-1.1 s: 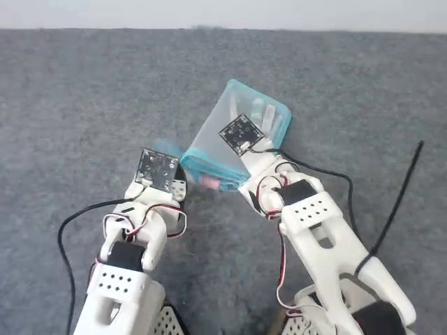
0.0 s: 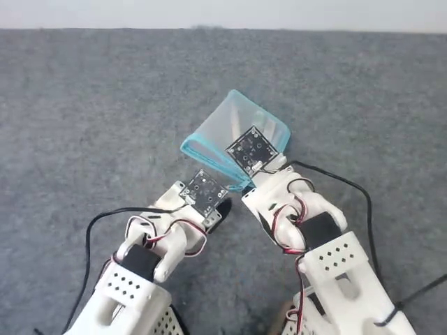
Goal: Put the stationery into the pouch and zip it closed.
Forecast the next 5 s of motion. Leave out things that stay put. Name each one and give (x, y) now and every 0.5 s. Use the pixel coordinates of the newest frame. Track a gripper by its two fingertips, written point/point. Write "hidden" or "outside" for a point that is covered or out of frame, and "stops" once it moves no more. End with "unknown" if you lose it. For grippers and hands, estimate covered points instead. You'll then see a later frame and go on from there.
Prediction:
blue-trimmed mesh zipper pouch: (237, 140) (236, 141) (236, 142) (236, 142) (236, 142) (236, 142) (235, 142) (234, 142) (235, 142) (239, 137) (245, 128)
left gripper: (224, 190)/(231, 198) (216, 183)/(237, 205) (210, 178)/(241, 211) (203, 178)/(240, 214) (199, 182)/(237, 217) (204, 182)/(242, 214) (204, 173)/(234, 198) (188, 170)/(204, 183) (173, 167)/(178, 170) (162, 162)/(167, 165) (166, 161)/(172, 164)
right gripper: (242, 158)/(237, 161) (241, 159)/(237, 162) (240, 160)/(236, 164) (240, 161)/(236, 164) (240, 161)/(236, 164) (240, 161)/(236, 164) (238, 161)/(234, 165) (238, 162)/(233, 166) (239, 161)/(235, 164) (252, 152)/(247, 156) (275, 137)/(270, 140)

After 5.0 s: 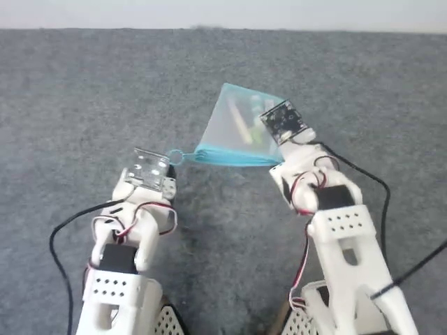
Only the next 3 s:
blue-trimmed mesh zipper pouch: (245, 128) (250, 138) (254, 144) stops
left gripper: (166, 161)/(172, 164) (184, 170)/(207, 182) (186, 171)/(221, 187) (162, 163)/(201, 172) (139, 150)/(181, 154) (143, 175)/(186, 179) (119, 195)/(163, 198)
right gripper: (275, 137)/(270, 140) (281, 150)/(275, 152) (287, 151)/(281, 154) (300, 157)/(295, 159) (311, 190)/(305, 192) (325, 200)/(320, 201) (328, 200)/(323, 201)

